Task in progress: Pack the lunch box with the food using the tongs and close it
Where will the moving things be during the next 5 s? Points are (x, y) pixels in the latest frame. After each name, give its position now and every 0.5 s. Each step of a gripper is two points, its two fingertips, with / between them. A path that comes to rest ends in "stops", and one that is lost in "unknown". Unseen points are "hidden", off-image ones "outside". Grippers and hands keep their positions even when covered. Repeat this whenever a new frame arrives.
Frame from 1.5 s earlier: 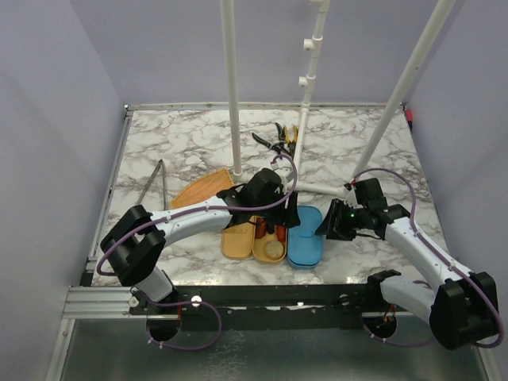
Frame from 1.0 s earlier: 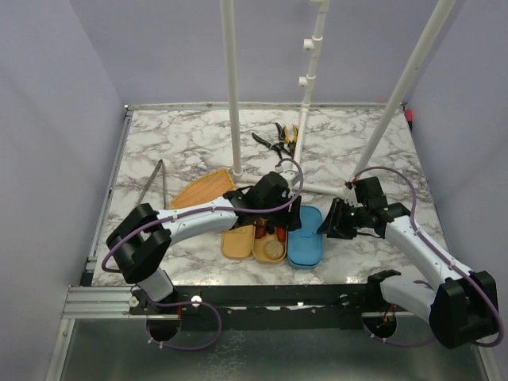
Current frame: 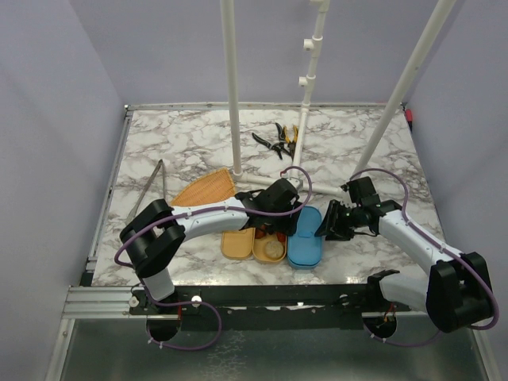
robot's left gripper: (280, 225)/(295, 231) (279, 227)/(293, 234) (279, 227)/(294, 234) (287, 215)/(303, 222) (274, 208)/(292, 214) (263, 196)/(281, 201) (251, 174)/(270, 181) (242, 180)/(261, 187) stops
robot's right gripper: (316, 235)/(325, 238) (314, 235)/(323, 239) (316, 235)/(324, 238) (325, 235)/(333, 239) (326, 231)/(338, 236) (313, 215)/(325, 218) (301, 217)/(313, 218) (301, 217)/(313, 218) (299, 204)/(311, 205) (292, 198)/(302, 198) (292, 204)/(302, 204)

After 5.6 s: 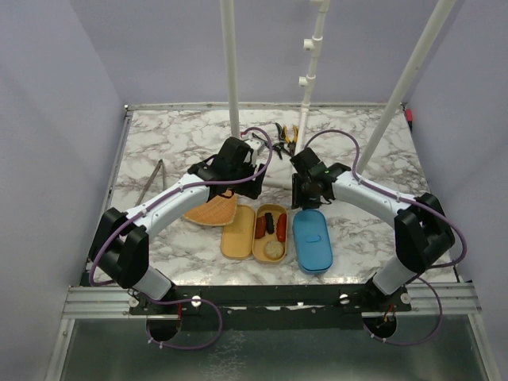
blue lunch box lid: (313, 240) (313, 240) (313, 240) (311, 238) (308, 234) stops
robot's left gripper: (242, 184)/(260, 191) (249, 184)/(267, 191) (252, 187)/(269, 193) (252, 187)/(269, 194) (252, 187)/(269, 194) (252, 187)/(269, 194) (253, 188)/(270, 195) stops
robot's right gripper: (292, 208)/(302, 208) (311, 212)/(324, 213) (325, 235)/(334, 237) (326, 236)/(327, 236) (321, 232)/(321, 232) (324, 231)/(324, 231) (324, 230)/(324, 230) (322, 235)/(322, 235) (321, 235)/(323, 235) (317, 227)/(327, 229) (307, 231)/(318, 233)

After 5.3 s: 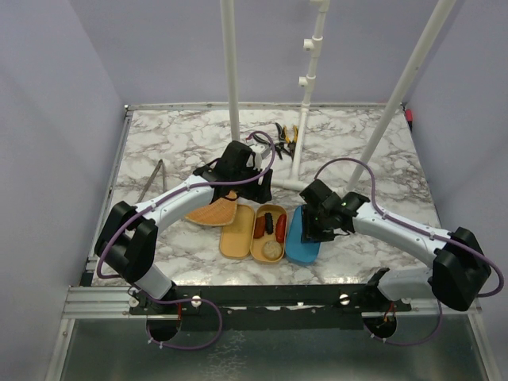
robot's left gripper: (254, 191)/(271, 198) (254, 191)/(271, 198) (254, 191)/(270, 197) (252, 187)/(269, 193) (246, 182)/(264, 188) (230, 189)/(249, 191) (218, 219)/(234, 217) (213, 245)/(228, 241) (220, 248)/(230, 244) (218, 248)/(226, 244) (216, 249)/(223, 246)
robot's right gripper: (302, 240)/(314, 241) (301, 240)/(314, 240) (298, 241)/(312, 241) (295, 242)/(309, 241) (293, 240)/(310, 239) (300, 214)/(320, 214) (318, 181)/(336, 184) stops

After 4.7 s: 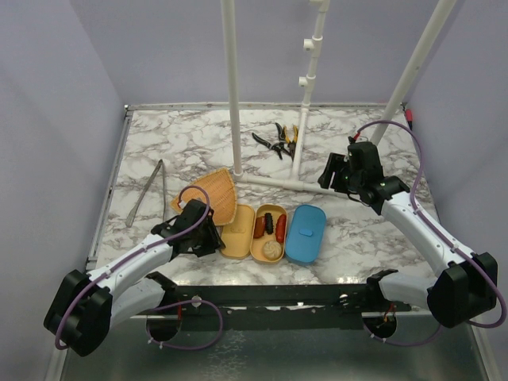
robot's left gripper: (216, 250)/(224, 246) (218, 248)/(224, 246) (222, 246)/(222, 246) (221, 234)/(221, 234) (215, 227)/(215, 227) (221, 227)/(221, 227) (213, 243)/(220, 242) (214, 254)/(223, 252) (219, 255)/(226, 253) (217, 256)/(224, 254) (223, 254)/(223, 254)
robot's right gripper: (320, 180)/(337, 183) (320, 181)/(336, 185) (320, 183)/(336, 186) (320, 183)/(337, 187) (314, 187)/(330, 190) (284, 211)/(295, 202) (275, 206)/(287, 197) (277, 205)/(291, 197) stops

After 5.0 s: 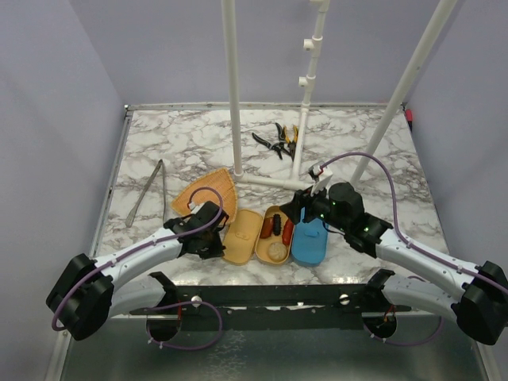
yellow lunch box lid: (242, 236) (240, 231) (240, 232) (240, 232) (240, 232) (240, 231) (244, 222) (254, 211) (268, 197) (287, 180) (278, 201)
robot's left gripper: (222, 254)/(222, 254) (218, 240)/(218, 240) (216, 240)/(216, 240) (216, 239)/(216, 239) (217, 240)/(217, 240) (217, 239)/(217, 239) (219, 239)/(219, 239) (215, 215)/(226, 214) (204, 183)/(218, 183) (232, 179)/(246, 186) (246, 194)/(255, 210)
robot's right gripper: (280, 207)/(293, 199) (280, 207)/(293, 199) (268, 217)/(280, 207) (239, 249)/(249, 230) (230, 263)/(237, 243) (231, 262)/(237, 245) (234, 245)/(234, 245) (240, 235)/(241, 234) (261, 220)/(261, 220) (289, 193)/(289, 193) (289, 203)/(289, 202)

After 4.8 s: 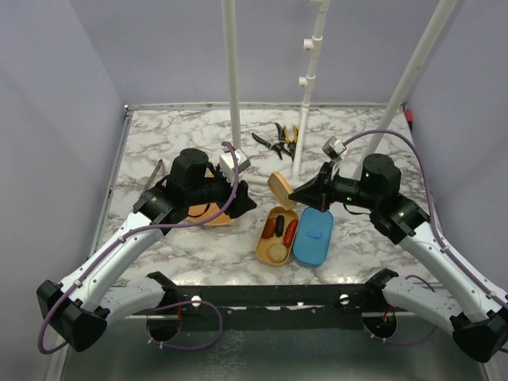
yellow lunch box lid: (281, 190) (274, 217) (271, 226) (271, 229) (274, 230) (276, 233) stops
robot's left gripper: (247, 191)/(257, 204) (247, 196)/(255, 214) (259, 212)/(262, 223) (262, 223)/(262, 223) (263, 224)/(264, 225) (268, 229)/(268, 229) (269, 228)/(269, 228) (266, 210)/(275, 217) (262, 207)/(271, 215) stops
robot's right gripper: (290, 195)/(291, 194) (290, 218)/(290, 217) (290, 221)/(290, 220) (287, 221)/(287, 211) (292, 215)/(302, 210) (295, 214)/(302, 211) (297, 213)/(297, 213) (296, 212)/(296, 212) (300, 211)/(300, 211) (295, 218)/(295, 218) (297, 213)/(297, 213)

